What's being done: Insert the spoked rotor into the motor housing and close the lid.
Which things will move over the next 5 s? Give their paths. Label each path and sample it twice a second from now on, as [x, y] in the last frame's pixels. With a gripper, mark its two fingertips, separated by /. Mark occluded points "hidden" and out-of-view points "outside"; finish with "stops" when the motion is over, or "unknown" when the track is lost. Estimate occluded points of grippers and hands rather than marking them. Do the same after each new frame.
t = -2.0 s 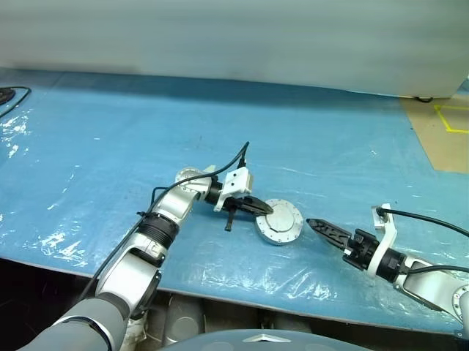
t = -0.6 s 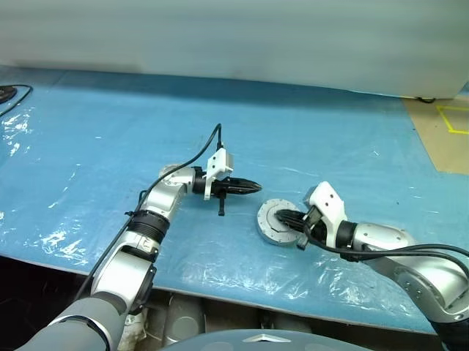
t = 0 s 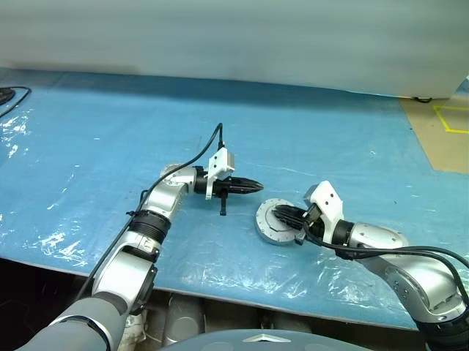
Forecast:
round silver lid: [278, 219] [279, 220] [278, 219] [276, 218] [273, 217] [274, 217] [274, 217] [275, 219] [276, 220] [269, 220] [262, 219]
silver motor housing: [278, 222] [278, 222] [278, 222] [276, 221] [273, 220] [274, 220] [274, 220] [275, 222] [276, 223] [269, 223] [262, 223]
left gripper: [264, 186]/[262, 189] [259, 194]/[257, 196] [256, 196]/[255, 198] [252, 200]/[251, 203] [253, 203]/[251, 206] [259, 206]/[257, 208] [263, 208]/[261, 211] [264, 208]/[262, 211] [265, 210]/[262, 213] [265, 199]/[263, 201] [266, 187]/[264, 190]
right gripper: [272, 211]/[276, 207] [267, 222]/[279, 205] [263, 227]/[279, 201] [262, 224]/[277, 201] [260, 222]/[276, 200] [260, 222]/[276, 201] [260, 222]/[277, 201] [260, 212]/[281, 193] [281, 215]/[287, 222] [277, 214]/[283, 223] [274, 214]/[279, 223]

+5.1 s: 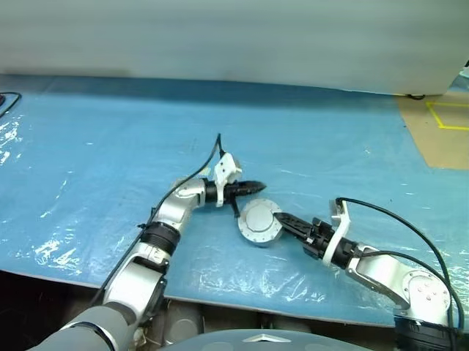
round silver lid: [260, 219] [280, 174] [301, 136] [288, 134] [273, 149] [269, 148] [253, 137] [194, 118] [150, 125] [149, 139] [150, 140]
silver motor housing: [260, 223] [279, 178] [300, 141] [288, 138] [273, 152] [269, 151] [253, 140] [194, 121] [150, 129] [149, 143] [150, 143]
left gripper: [266, 185]/[264, 187] [266, 153]/[264, 156] [272, 136]/[270, 140] [279, 136]/[275, 143] [282, 133]/[276, 144] [275, 133]/[270, 144] [251, 121]/[248, 132] [187, 105]/[188, 116] [141, 112]/[144, 123] [141, 119]/[139, 130] [168, 88]/[146, 84]
right gripper: [273, 214]/[278, 223] [295, 173]/[294, 185] [317, 140]/[310, 151] [305, 136]/[300, 149] [289, 149]/[285, 161] [291, 145]/[286, 158] [309, 125]/[300, 143] [318, 123]/[308, 140] [315, 123]/[307, 140] [305, 130]/[301, 145] [273, 155]/[289, 157]

